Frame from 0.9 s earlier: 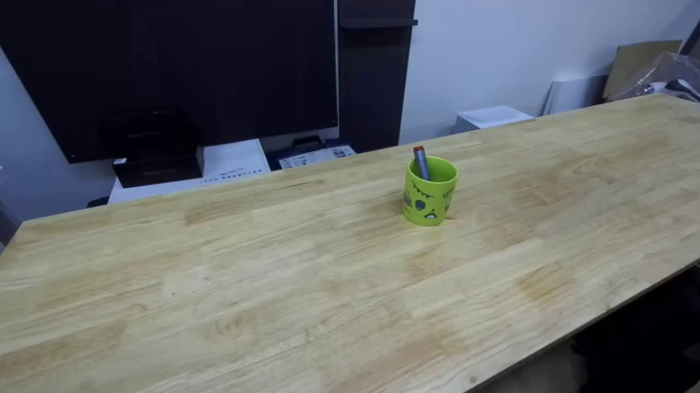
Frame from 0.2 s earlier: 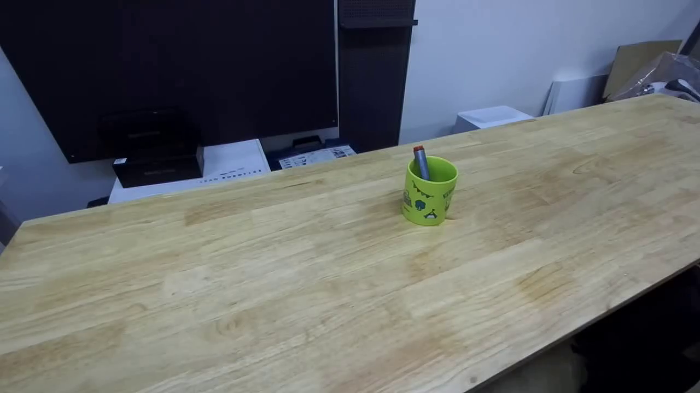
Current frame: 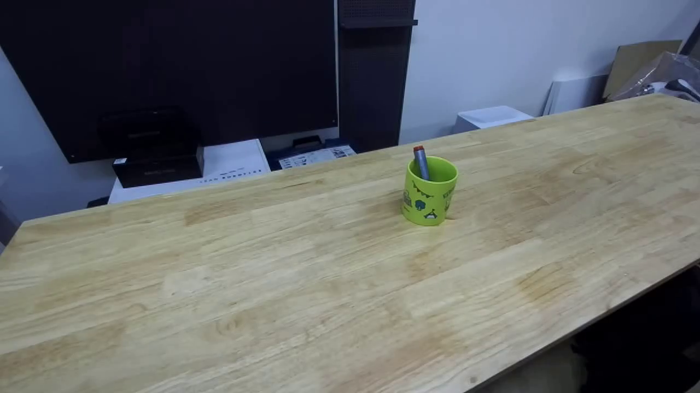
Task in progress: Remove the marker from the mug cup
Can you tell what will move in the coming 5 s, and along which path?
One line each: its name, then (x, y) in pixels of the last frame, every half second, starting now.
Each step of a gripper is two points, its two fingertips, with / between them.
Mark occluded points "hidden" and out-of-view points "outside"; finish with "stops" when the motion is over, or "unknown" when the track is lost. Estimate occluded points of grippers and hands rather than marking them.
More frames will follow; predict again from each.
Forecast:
grey marker with red cap: (427, 179) (427, 179) (427, 179) (427, 179) (427, 179) (426, 179) (426, 179) (423, 179) (425, 173) (427, 149) (475, 102)
gripper: outside (634, 45)/(595, 47) (509, 107)/(475, 120) (458, 123)/(423, 137) (461, 122)/(427, 136) (449, 140)/(415, 156) (444, 142)/(411, 160) (428, 153)/(412, 162) (417, 152)/(409, 156) (417, 126)/(408, 129) (452, 68)/(441, 70)

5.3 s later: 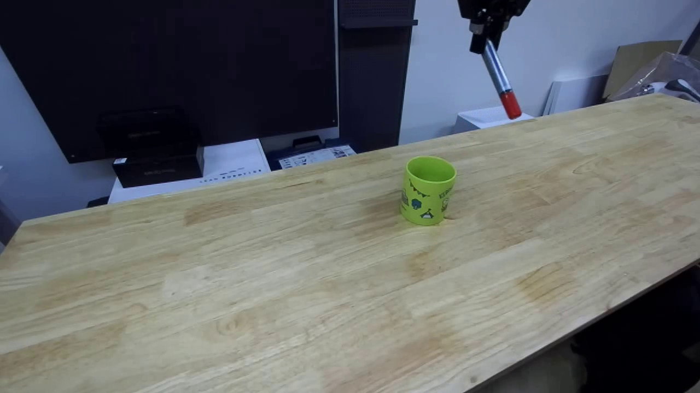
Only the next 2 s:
grey marker with red cap: (501, 77) (519, 112) (509, 176) (507, 191) (502, 201)
gripper: (489, 50)/(478, 52) (509, 90)/(498, 90) (503, 153)/(493, 153) (503, 171)/(493, 171) (501, 180)/(489, 180)

